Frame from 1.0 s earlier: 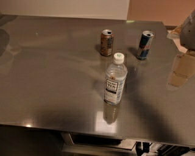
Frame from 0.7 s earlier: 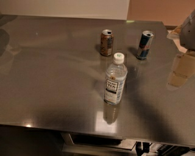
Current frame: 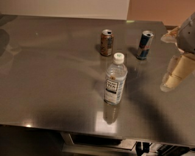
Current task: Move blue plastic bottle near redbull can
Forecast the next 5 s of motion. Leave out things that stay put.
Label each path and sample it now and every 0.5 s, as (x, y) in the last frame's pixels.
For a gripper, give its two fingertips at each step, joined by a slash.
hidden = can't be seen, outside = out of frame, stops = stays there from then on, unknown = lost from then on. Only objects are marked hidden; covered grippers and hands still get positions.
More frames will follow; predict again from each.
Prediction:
clear plastic tea bottle: (115, 80) (115, 80) (115, 80) (115, 80) (115, 80) (115, 80) (118, 74) (125, 65) (137, 54) (147, 49) (151, 48)
robot gripper: (163, 89)/(162, 39) (152, 94)/(149, 45) (140, 99)/(135, 51) (132, 97)/(128, 52) (124, 94)/(122, 50) (116, 86)/(117, 58) (117, 77)/(120, 58) (123, 67)/(127, 51) (134, 55)/(139, 41) (144, 48)/(148, 37) (149, 46)/(153, 37)

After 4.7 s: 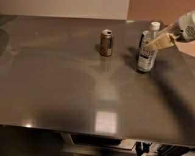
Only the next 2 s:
clear plastic tea bottle: (149, 48) (152, 48) (155, 48) (157, 48) (157, 48)
robot gripper: (147, 47)/(151, 37) (150, 46)/(154, 37) (153, 46)/(157, 37) (155, 46)/(159, 38) (155, 47)/(159, 38)

